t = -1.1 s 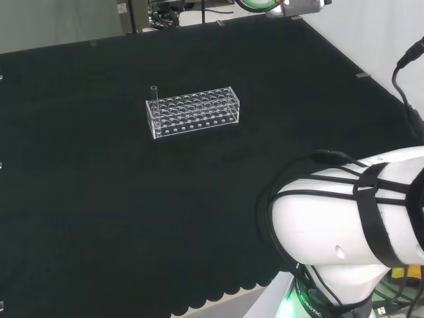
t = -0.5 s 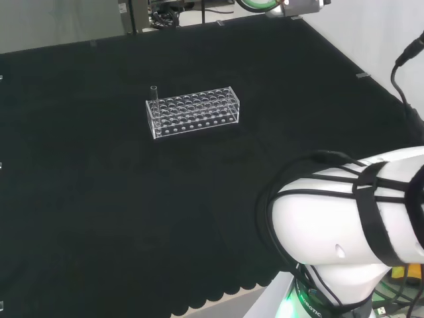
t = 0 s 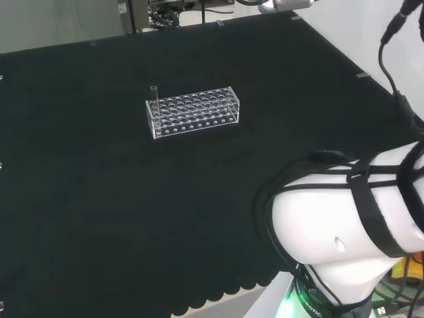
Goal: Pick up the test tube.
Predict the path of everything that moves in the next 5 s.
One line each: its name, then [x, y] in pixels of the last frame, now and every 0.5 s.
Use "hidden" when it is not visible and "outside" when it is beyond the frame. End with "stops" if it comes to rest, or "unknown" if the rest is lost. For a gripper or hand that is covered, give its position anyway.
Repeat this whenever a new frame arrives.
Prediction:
robot's hand: outside outside outside outside outside [167, 22] [161, 44] [154, 59] [156, 71] [158, 80] [154, 85]

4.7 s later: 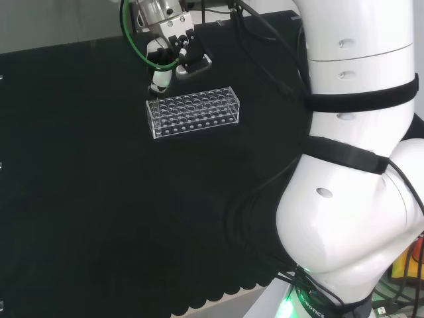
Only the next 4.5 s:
clear test tube: [156, 110] [156, 110] [156, 110] [156, 110] [156, 110] [156, 110] [156, 110] [158, 100] [161, 91] [163, 83]
robot's hand: [158, 82] [152, 87] [153, 91] [154, 93] [156, 97] [151, 94] [147, 95] [148, 88] [150, 80] [158, 61]

